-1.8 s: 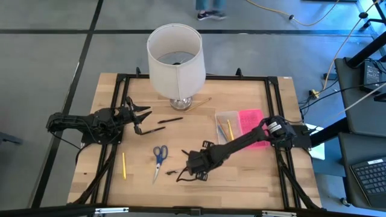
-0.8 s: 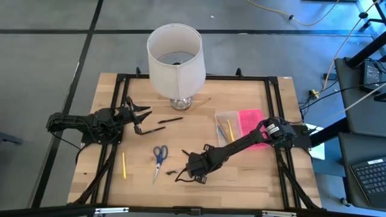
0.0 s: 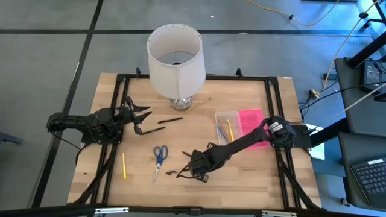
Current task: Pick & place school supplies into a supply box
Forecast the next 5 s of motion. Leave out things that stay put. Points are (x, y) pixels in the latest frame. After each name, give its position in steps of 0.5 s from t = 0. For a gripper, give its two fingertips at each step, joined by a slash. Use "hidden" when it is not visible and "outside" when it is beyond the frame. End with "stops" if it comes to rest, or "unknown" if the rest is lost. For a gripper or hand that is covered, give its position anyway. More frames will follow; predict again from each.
black pen: (193, 157) (214, 141) (229, 131) (232, 131) (234, 132) (236, 133) (238, 132) hidden hidden (238, 133) (238, 133)
robot's right gripper: (204, 165)/(205, 163) (223, 152)/(224, 150) (235, 143)/(237, 142) (238, 144)/(240, 143) (236, 140)/(238, 140) (237, 143)/(239, 142) (238, 143)/(241, 142) (238, 143)/(243, 141) (232, 130)/(236, 127) (224, 108)/(226, 103) (222, 97)/(223, 93)

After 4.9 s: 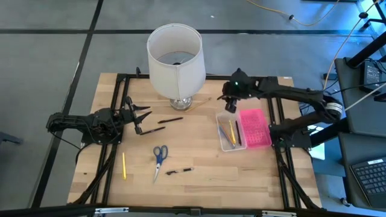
robot's right gripper: (222, 98)/(223, 94) (216, 95)/(216, 91) (214, 95)/(214, 90) (215, 99)/(215, 95) (212, 99)/(212, 94) (212, 98)/(212, 94) (211, 99)/(210, 94) (210, 98)/(210, 94) (211, 102)/(210, 98) (213, 101)/(213, 100) (217, 103)/(216, 102)

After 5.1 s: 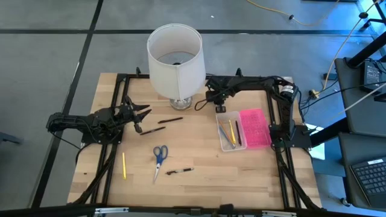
robot's right gripper: (218, 104)/(218, 103) (226, 109)/(225, 108) (225, 109)/(224, 107) (225, 109)/(224, 106) (226, 109)/(225, 106) (226, 108)/(226, 105) (227, 107)/(226, 105) (228, 108)/(228, 105) (226, 109)/(225, 106) stops

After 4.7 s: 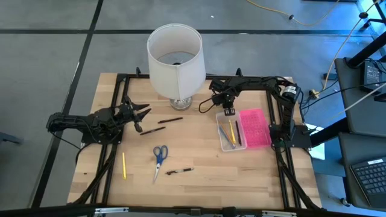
wooden pencil: (206, 106) (206, 106) (206, 106) (206, 106) (206, 106) (206, 106) (206, 106) (207, 106) (211, 105) (218, 106) (228, 111)
robot's right gripper: (225, 109)/(225, 106) (225, 109)/(225, 106) (225, 109)/(225, 106) (225, 109)/(224, 106) (225, 109)/(224, 106) (224, 109)/(224, 106) (223, 109)/(223, 106) (222, 106)/(222, 106) (225, 103)/(225, 103) (233, 107)/(233, 106) (240, 113)/(240, 113)

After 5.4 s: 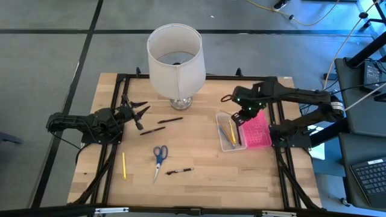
wooden pencil: (233, 115) (236, 116) (230, 125) (226, 128) stops
robot's left gripper: (148, 103)/(150, 106) (148, 103)/(150, 106) (148, 103)/(150, 106) (148, 103)/(150, 106) (148, 103)/(150, 106) (148, 103)/(150, 106) (151, 111)/(152, 117) (152, 115)/(152, 122) (152, 112)/(153, 121) (154, 112)/(156, 119) (159, 114)/(162, 120)
robot's right gripper: (242, 120)/(243, 120) (243, 123)/(243, 123) (239, 143)/(239, 142) (235, 143)/(235, 143) (235, 143)/(239, 140) (236, 135)/(240, 130) (225, 128)/(227, 123) (225, 125)/(227, 119) (225, 121)/(228, 115) (225, 120)/(228, 114) (224, 116)/(227, 111)

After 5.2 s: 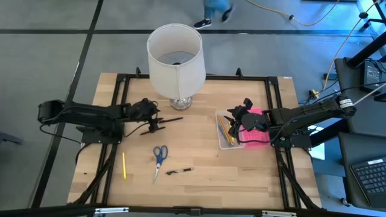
black pen: (170, 120) (170, 120) (170, 120) (171, 121) (173, 124) (188, 129) (191, 129) (191, 129) (191, 129) (191, 129) (206, 126)
robot's left gripper: (160, 112)/(163, 118) (162, 116)/(163, 123) (161, 118)/(163, 124) (162, 121)/(163, 123) (167, 125)/(167, 126) (180, 130)/(180, 131) (182, 130)/(182, 131) (182, 129)/(182, 131) (181, 130)/(181, 131) (182, 129)/(182, 130) (179, 119)/(180, 123)
robot's right gripper: (224, 116)/(227, 111) (224, 116)/(227, 111) (224, 116)/(227, 111) (225, 117)/(228, 111) (223, 120)/(225, 115) (210, 131)/(210, 124) (201, 136)/(200, 130) (195, 134)/(193, 128) (192, 133)/(191, 129) (192, 131)/(191, 129) (204, 127)/(205, 125)

